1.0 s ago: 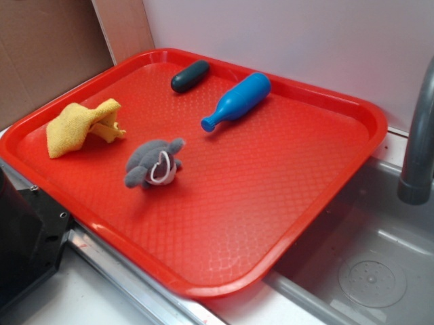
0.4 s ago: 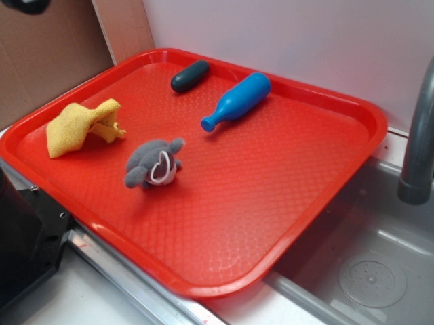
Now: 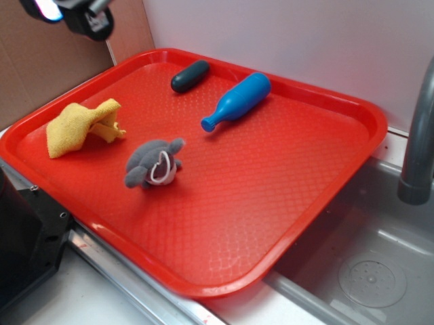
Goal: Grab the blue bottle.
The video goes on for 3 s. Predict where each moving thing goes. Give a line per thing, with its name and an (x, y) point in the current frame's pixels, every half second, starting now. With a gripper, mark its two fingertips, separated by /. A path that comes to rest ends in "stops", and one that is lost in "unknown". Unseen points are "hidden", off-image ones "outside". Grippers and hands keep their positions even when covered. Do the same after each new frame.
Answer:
blue bottle: (239, 100) (239, 100) (239, 100) (235, 96) (214, 81) (192, 66) (171, 50)
robot's right gripper: (63, 21)/(102, 32) (124, 48)/(168, 57) (166, 83)/(208, 92) (206, 98)/(244, 109) (217, 101)/(249, 112) (213, 101)/(241, 112) (162, 61)/(193, 66)

